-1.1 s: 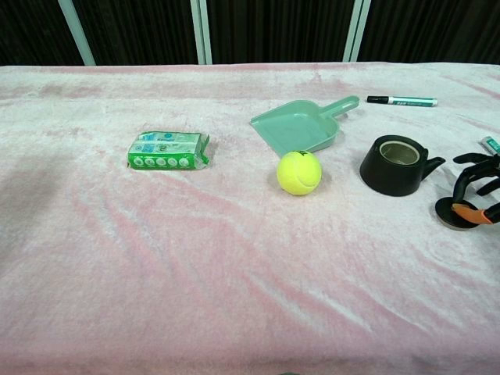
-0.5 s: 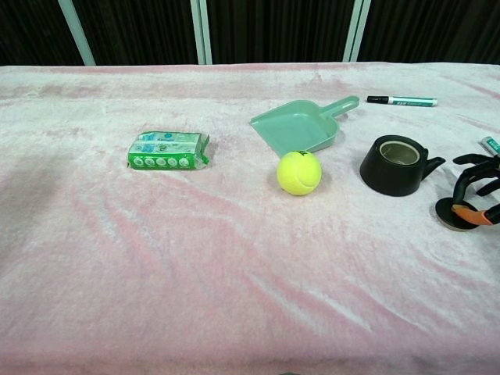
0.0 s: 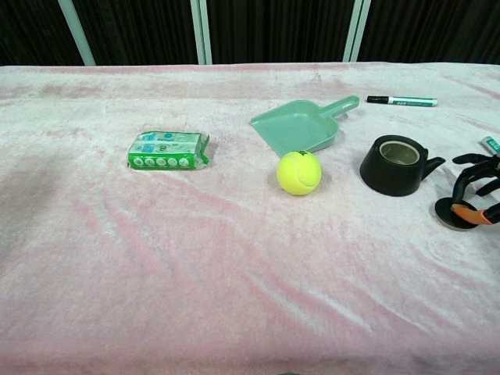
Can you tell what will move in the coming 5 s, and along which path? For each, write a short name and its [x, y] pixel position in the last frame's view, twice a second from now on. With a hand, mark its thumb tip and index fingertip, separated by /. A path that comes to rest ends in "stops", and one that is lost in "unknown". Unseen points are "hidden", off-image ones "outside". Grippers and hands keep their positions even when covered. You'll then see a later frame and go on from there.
black teapot lid: [456, 213] [459, 176] [442, 124] [406, 122] [405, 137] [405, 143] [405, 148] stops
five-fingered robot hand: [452, 207]/[456, 202] [454, 169]/[459, 164] [438, 116]/[442, 111] [402, 114]/[405, 110] [400, 130]/[403, 125] [401, 136]/[404, 132] [400, 141]/[403, 136] [397, 143]/[400, 138] [399, 146]/[403, 141] [404, 143]/[404, 115] [413, 138]/[406, 76]

